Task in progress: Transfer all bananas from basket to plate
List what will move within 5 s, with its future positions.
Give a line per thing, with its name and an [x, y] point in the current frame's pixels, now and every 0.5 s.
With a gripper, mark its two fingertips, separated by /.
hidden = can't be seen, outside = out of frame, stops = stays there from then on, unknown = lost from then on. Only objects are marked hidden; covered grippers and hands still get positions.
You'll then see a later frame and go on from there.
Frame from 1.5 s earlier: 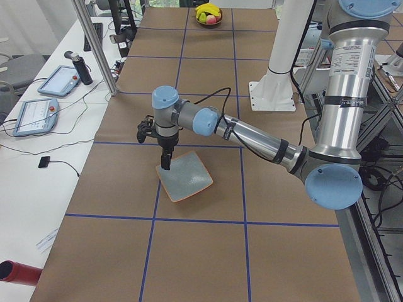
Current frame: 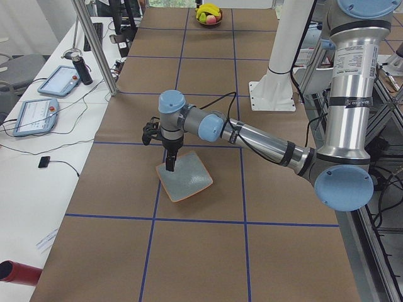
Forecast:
robot's left gripper: [171, 171]/[175, 153] [171, 170]/[176, 153] [172, 170]/[176, 153] [172, 169]/[176, 152] [172, 167]/[177, 149] [173, 162]/[177, 144] [174, 160]/[177, 143] stops
robot's right gripper: [198, 9]/[197, 4] [198, 9]/[197, 4] [199, 10]/[197, 5] [200, 11]/[199, 5] [201, 13]/[200, 5] [207, 12]/[206, 4] [208, 13]/[208, 4] [207, 14]/[207, 5] [206, 13]/[206, 6] stops

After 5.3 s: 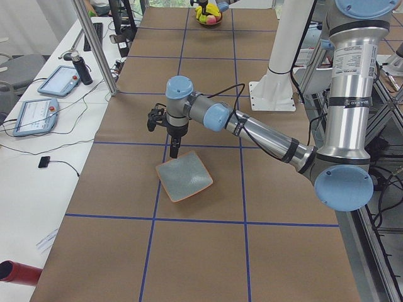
yellow banana: [207, 9] [207, 9] [207, 9] [207, 9] [206, 8] [205, 7] [201, 8] [191, 15] [184, 27] [177, 40] [172, 51]
robot's left gripper: [174, 157]/[178, 140] [174, 156]/[178, 138] [174, 155]/[178, 137] [175, 154]/[178, 137] [175, 153]/[178, 136] [175, 152]/[178, 134] [173, 148]/[176, 131] [163, 132]/[166, 116] [163, 112]/[169, 98] [166, 100]/[170, 86] [174, 89]/[179, 75]
robot's right gripper: [205, 15]/[205, 8] [206, 13]/[206, 6] [206, 13]/[206, 6] [207, 13]/[207, 7] [207, 13]/[207, 8] [205, 8]/[205, 4] [200, 8]/[200, 3] [189, 15]/[189, 11] [178, 31]/[179, 27] [174, 43]/[175, 40] [172, 51]/[174, 49]

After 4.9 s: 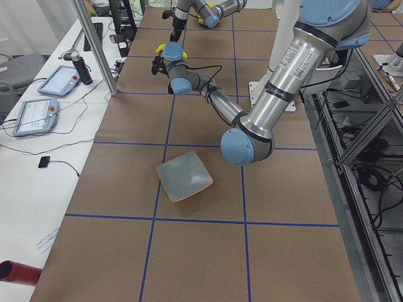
yellow banana: [171, 50] [176, 56] [180, 61] [182, 61] [183, 61] [184, 61] [185, 61] [186, 61] [186, 61] [186, 60] [184, 73]
robot's left gripper: [173, 92]/[177, 77] [178, 80]/[183, 66] [182, 76]/[188, 62] [188, 76]/[193, 61] [191, 76]/[196, 61] [192, 75]/[197, 62] [194, 74]/[198, 62] [195, 72]/[198, 62] [195, 71]/[198, 62] [196, 70]/[198, 64] [196, 74]/[198, 68]
robot's right gripper: [172, 49]/[174, 48] [177, 57]/[179, 56] [182, 62]/[183, 62] [184, 63]/[184, 64] [184, 62]/[184, 63] [186, 62]/[186, 63] [186, 62]/[186, 63] [186, 62]/[186, 63] [187, 62]/[187, 63] [189, 61]/[188, 63] [191, 54]/[189, 59]

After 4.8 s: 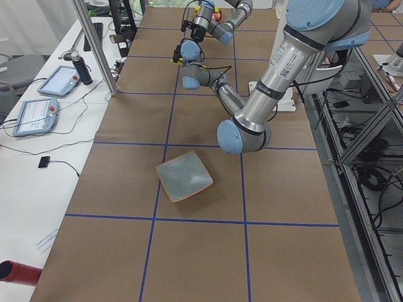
yellow banana: [186, 60] [182, 89] [178, 118] [175, 144] [177, 161] [178, 172] [178, 172] [179, 173] [182, 175] stops
robot's left gripper: [196, 71]/[198, 65] [197, 85]/[199, 79] [184, 114]/[185, 107] [184, 154]/[185, 147] [188, 179]/[189, 172] [184, 180]/[186, 173] [185, 179]/[186, 173] [186, 180]/[188, 174] [185, 175]/[188, 166] [183, 156]/[187, 146] [178, 147]/[182, 136]
robot's right gripper: [190, 59]/[188, 62] [189, 49]/[188, 53] [185, 44]/[185, 46] [182, 45]/[183, 46] [181, 46]/[183, 47] [181, 46]/[183, 47] [181, 46]/[183, 47] [181, 46]/[183, 47] [182, 43]/[184, 44] [181, 28]/[183, 28] [189, 15]/[190, 12]

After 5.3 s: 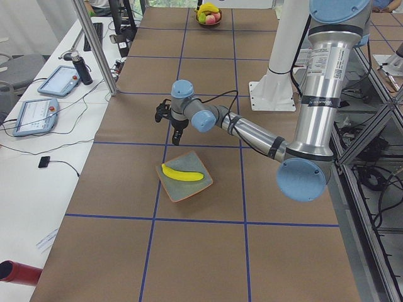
yellow banana: [208, 9] [208, 9] [208, 9] [208, 9] [208, 9] [206, 7] [203, 4] [199, 2] [187, 12] [174, 24] [165, 35]
robot's left gripper: [177, 145]/[181, 134] [177, 144]/[180, 133] [177, 145]/[180, 133] [177, 145]/[181, 134] [177, 145]/[181, 134] [177, 144]/[181, 133] [177, 142]/[181, 131] [175, 137]/[179, 125] [168, 125]/[170, 112] [162, 116]/[163, 103] [163, 104]/[163, 91]
robot's right gripper: [198, 10]/[199, 6] [207, 9]/[209, 4] [209, 10]/[211, 5] [209, 11]/[211, 6] [210, 11]/[211, 8] [209, 11]/[210, 9] [207, 9]/[208, 7] [202, 2]/[203, 0] [186, 1]/outside [169, 17]/[171, 17] [168, 37]/[171, 36]

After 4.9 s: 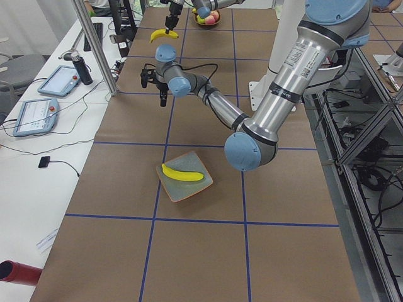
yellow banana: [164, 34] [169, 42] [175, 48] [181, 49] [185, 48] [189, 47] [191, 47] [192, 48] [191, 51] [190, 55] [187, 64]
robot's left gripper: [163, 107]/[163, 94] [163, 94]/[163, 81] [172, 80]/[169, 66] [179, 67]/[175, 51] [180, 62]/[175, 47] [181, 60]/[177, 45] [184, 58]/[179, 43] [185, 57]/[181, 44] [185, 54]/[183, 47] [185, 54]/[183, 47] [182, 71]/[180, 64]
robot's right gripper: [167, 34]/[170, 33] [173, 44]/[176, 45] [178, 46]/[181, 49] [185, 49]/[187, 54] [189, 46]/[191, 51] [192, 46]/[193, 51] [192, 46]/[194, 52] [193, 46]/[195, 52] [193, 45]/[195, 51] [193, 40]/[197, 52] [192, 39]/[195, 49]

